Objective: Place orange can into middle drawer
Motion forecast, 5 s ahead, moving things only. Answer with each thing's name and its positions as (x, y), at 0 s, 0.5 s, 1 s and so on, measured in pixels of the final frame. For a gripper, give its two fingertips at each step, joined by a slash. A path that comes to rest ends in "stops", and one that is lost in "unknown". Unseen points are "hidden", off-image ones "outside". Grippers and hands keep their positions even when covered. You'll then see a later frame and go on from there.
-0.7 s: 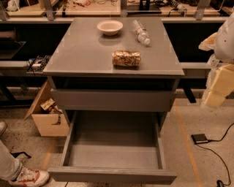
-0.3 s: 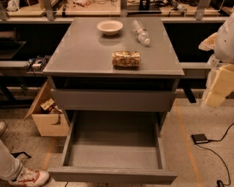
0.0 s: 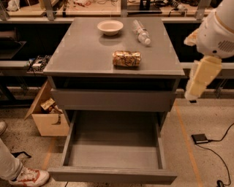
orange can: (127, 59) (127, 59) (127, 59) (127, 59) (127, 59) (127, 59) (127, 63) (133, 66) (140, 75) (145, 84) (141, 92)
robot gripper: (192, 99)/(189, 89) (163, 76)/(161, 69) (138, 66)/(137, 60) (127, 69)/(127, 61) (120, 73)/(121, 63) (117, 76)/(119, 64) (119, 75)/(120, 62) (126, 77)/(127, 65) (133, 86)/(134, 73) (138, 94)/(138, 81) (133, 103)/(134, 90)

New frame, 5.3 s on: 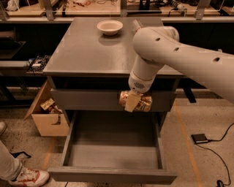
orange can: (136, 101) (129, 117) (122, 132) (121, 133) (120, 133) (120, 137) (119, 140) (118, 145) (119, 146) stops
robot gripper: (128, 111)/(130, 99) (121, 126)/(123, 114) (114, 141)/(117, 130) (114, 141)/(117, 130) (113, 141)/(117, 131) (113, 144)/(117, 134) (113, 146)/(117, 138) (112, 151)/(117, 142) (112, 153)/(117, 144) (112, 152)/(117, 143) (114, 153)/(119, 143)

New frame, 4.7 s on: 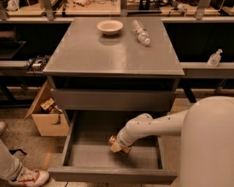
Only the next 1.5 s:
robot gripper: (113, 151)/(118, 143) (114, 154)/(119, 143) (119, 155)/(124, 144) (124, 156)/(128, 145)

